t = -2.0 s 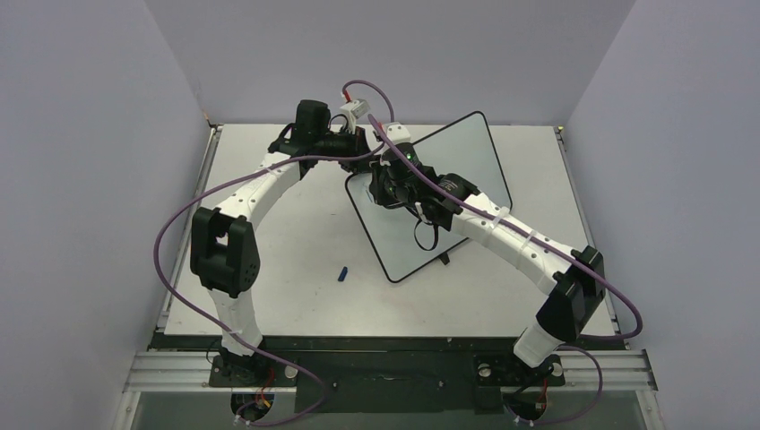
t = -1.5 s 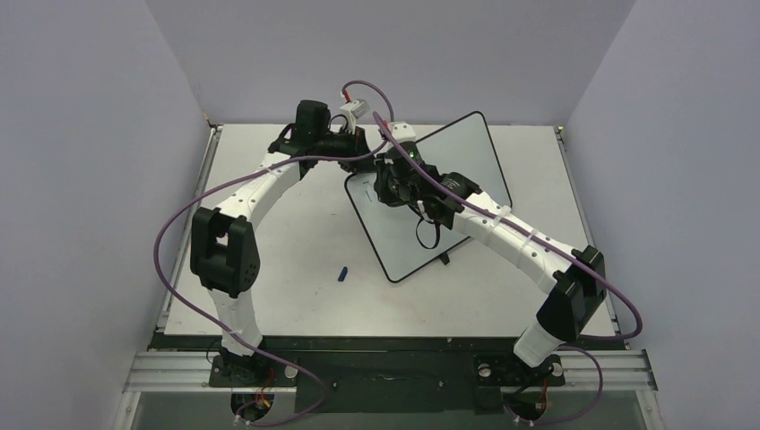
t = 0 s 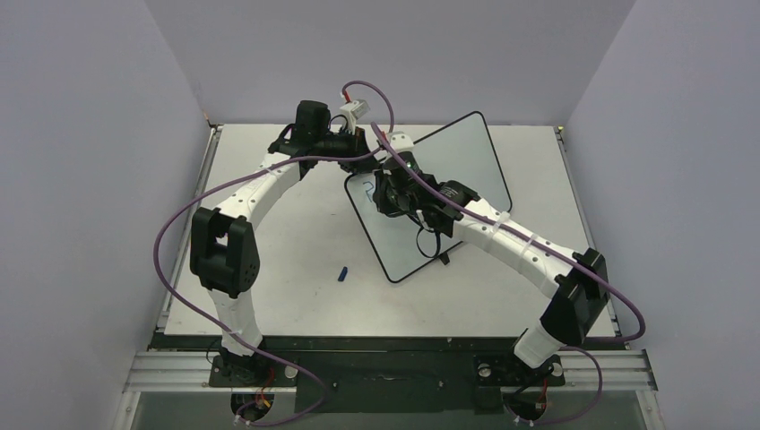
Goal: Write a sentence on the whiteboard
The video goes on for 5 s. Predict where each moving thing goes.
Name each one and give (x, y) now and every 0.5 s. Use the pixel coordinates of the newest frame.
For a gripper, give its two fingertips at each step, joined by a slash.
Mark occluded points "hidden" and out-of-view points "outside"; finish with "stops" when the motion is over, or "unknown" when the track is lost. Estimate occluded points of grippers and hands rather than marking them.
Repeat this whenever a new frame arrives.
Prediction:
blue-ink marker: (375, 197) (384, 201) (395, 193) (398, 186) (392, 184) (388, 186) (390, 193) (391, 190) (387, 182) stops
robot's right gripper: (376, 197)/(380, 196) (386, 202)/(389, 201) (396, 193)/(399, 193) (400, 187)/(403, 187) (392, 183)/(395, 183) (388, 184)/(391, 184) (392, 196)/(396, 195) (393, 194)/(396, 193) (386, 180)/(389, 180) stops

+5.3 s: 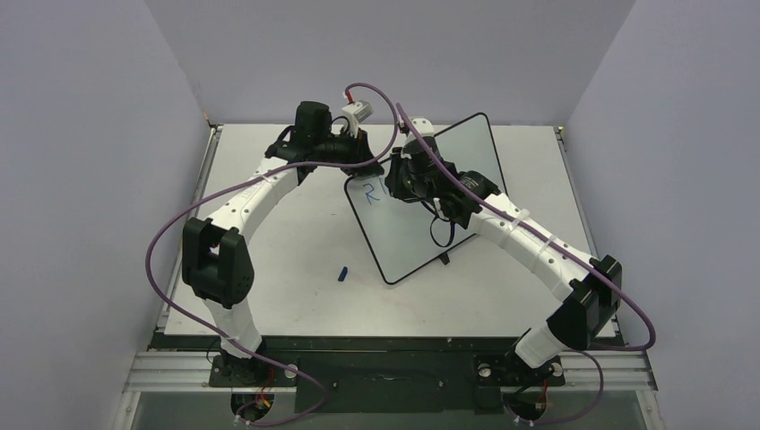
blue-ink marker: (387, 182) (392, 186) (407, 185) (404, 179) (402, 177) (398, 179) (402, 183) (406, 187) (405, 192) (400, 193) (400, 189)
robot's right gripper: (388, 181)/(392, 181) (394, 187)/(397, 186) (408, 186)/(412, 186) (406, 178)/(409, 178) (404, 177)/(407, 177) (398, 179)/(401, 179) (399, 186)/(402, 185) (407, 187)/(411, 186) (406, 192)/(409, 192) (401, 194)/(405, 194) (412, 176)/(415, 176)

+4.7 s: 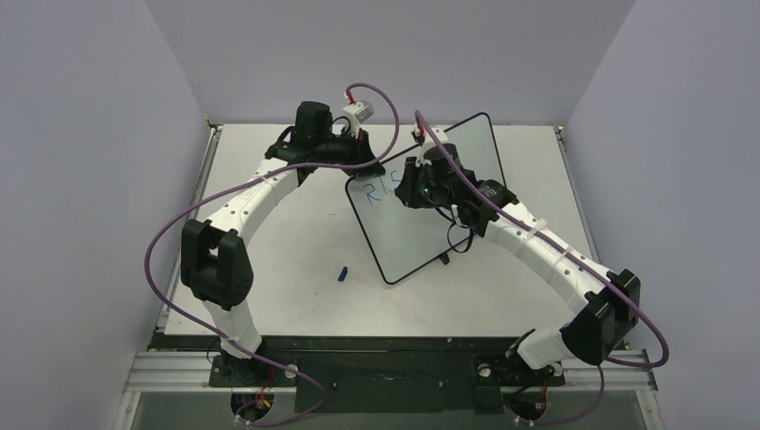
blue-ink marker: (397, 191) (402, 186) (408, 181) (413, 177) (416, 174) (415, 171) (411, 173) (411, 179) (415, 182) (422, 182) (435, 177)
robot's right gripper: (398, 192)/(402, 191) (419, 173)/(422, 173) (415, 177)/(418, 177) (414, 177)/(417, 177) (419, 175)/(422, 176) (416, 172)/(420, 172) (411, 174)/(414, 174) (411, 181)/(414, 181) (414, 183)/(417, 183) (422, 184)/(425, 184) (434, 171)/(437, 171)

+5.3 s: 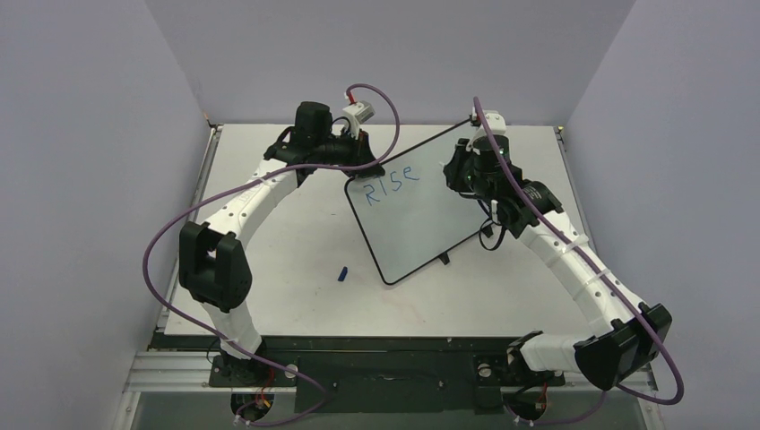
blue-ink marker: (445, 170) (444, 175) (437, 177) (437, 183) (439, 175) (443, 164) (441, 162) (441, 158) (442, 168) (443, 172) (442, 161)
robot's right gripper: (447, 169)/(451, 169) (446, 174)/(450, 175) (438, 176)/(441, 177) (437, 187)/(441, 187) (442, 172)/(446, 172) (445, 165)/(449, 166) (442, 159)/(445, 159) (441, 158)/(444, 159) (443, 172)/(446, 172) (444, 173)/(447, 173) (441, 161)/(444, 162)

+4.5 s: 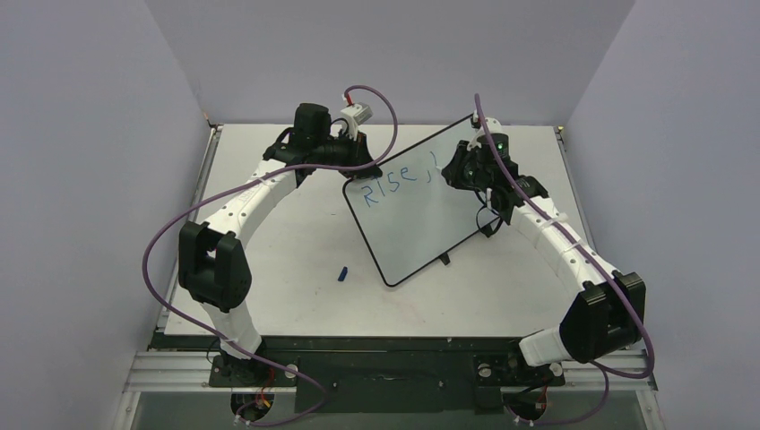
blue-ink marker: (443, 172) (442, 161) (444, 153) (448, 155) (447, 160) (447, 162) (447, 159) (447, 155) (444, 159) (447, 165) (452, 169)
robot's right gripper: (444, 172)/(447, 173) (441, 161)/(444, 161) (445, 152)/(448, 152) (452, 151)/(455, 151) (450, 160)/(453, 161) (447, 163)/(450, 163) (451, 160)/(454, 161) (449, 155)/(452, 156) (444, 158)/(447, 159) (443, 169)/(446, 169) (452, 170)/(455, 171)

